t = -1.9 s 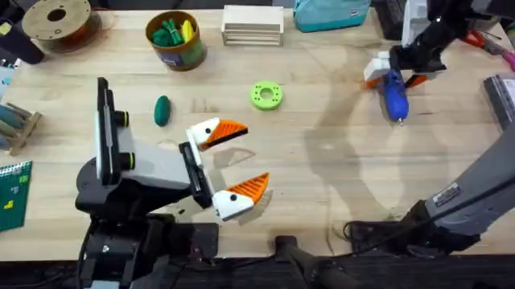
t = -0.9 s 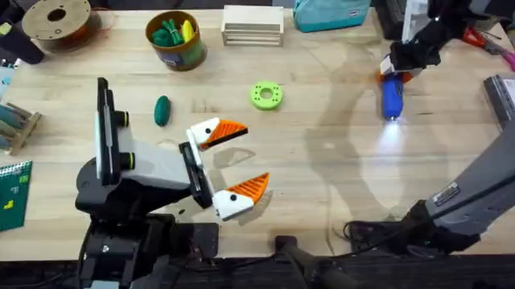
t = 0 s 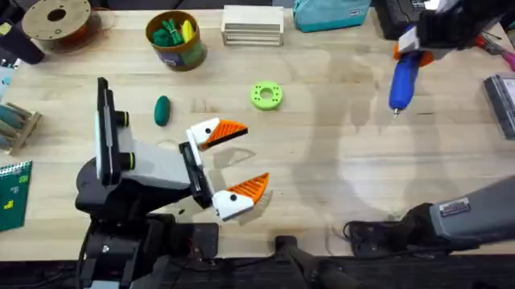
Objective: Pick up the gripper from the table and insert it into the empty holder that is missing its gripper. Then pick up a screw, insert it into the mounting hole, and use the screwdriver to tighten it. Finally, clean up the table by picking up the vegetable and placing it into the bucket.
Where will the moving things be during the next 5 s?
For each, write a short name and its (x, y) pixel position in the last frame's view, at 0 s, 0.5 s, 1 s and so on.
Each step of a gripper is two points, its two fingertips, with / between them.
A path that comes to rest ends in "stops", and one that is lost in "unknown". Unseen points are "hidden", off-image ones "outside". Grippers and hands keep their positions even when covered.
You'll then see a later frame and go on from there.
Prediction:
blue electric screwdriver: (406, 74) (406, 59) (421, 53) (364, 39) (307, 39) (268, 45) (256, 48) (286, 60) (249, 68) (192, 70) (191, 71)
left gripper: (248, 129)/(269, 173) (257, 148)/(258, 150) stops
right gripper: (397, 58)/(419, 65) (394, 31)/(422, 36) (408, 16)/(441, 22) (360, 2)/(383, 0) (290, 13)/(309, 0) (245, 23)/(268, 5) (228, 22)/(253, 4) (262, 60)/(268, 26) (228, 74)/(231, 35) (172, 64)/(183, 32) (171, 68)/(182, 36)

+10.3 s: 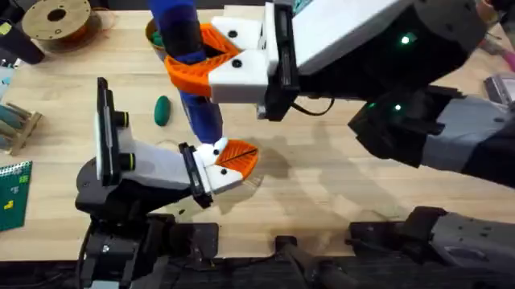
blue electric screwdriver: (188, 67) (188, 70) (188, 71) (189, 71) (189, 71) (206, 58) (222, 44) (269, 50) (324, 60) (340, 65) (332, 66)
right gripper: (165, 59)/(178, 30) (166, 61)/(178, 33) (167, 63)/(178, 35) (167, 64)/(179, 37) (167, 64)/(179, 37) (182, 47)/(195, 21) (197, 31)/(211, 6) (245, 43)/(254, 21) (301, 63)/(305, 45) (322, 72)/(323, 56) (319, 75)/(322, 56)

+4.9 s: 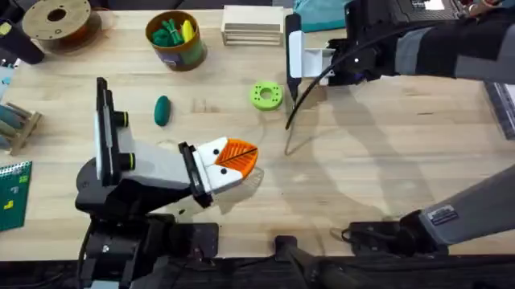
left gripper: (257, 147)/(258, 149) (256, 144)/(257, 147) (256, 144)/(257, 147) (256, 144)/(257, 147) (252, 138)/(261, 155) (247, 130)/(266, 166) (236, 117)/(258, 147) (219, 102)/(241, 109) (200, 65)/(231, 61) (175, 59)/(215, 55) (147, 76)/(194, 77)
right gripper: (320, 73)/(321, 59) (311, 85)/(326, 47) (299, 74)/(328, 56) (280, 67)/(314, 71) (282, 42)/(319, 55) (290, 12)/(330, 30) (293, 0)/(334, 20) stops

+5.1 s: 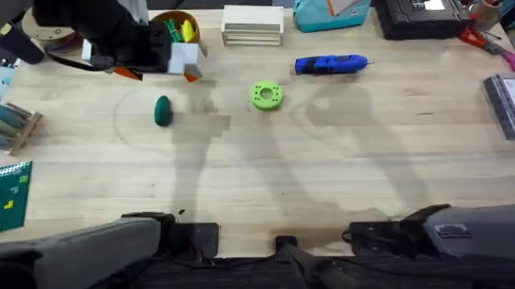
dark green toy cucumber: (163, 111) (163, 111) (163, 111) (163, 111) (163, 112) (165, 113) (161, 77) (154, 15) (167, 27) (168, 31) (170, 35)
left gripper: (142, 79)/(190, 82) (150, 94)/(192, 96) (139, 101)/(178, 99) (141, 109)/(178, 105) (148, 113)/(176, 111) (156, 116)/(173, 116) outside outside (161, 26)/(175, 26) (161, 30)/(175, 29) (152, 41)/(185, 41)

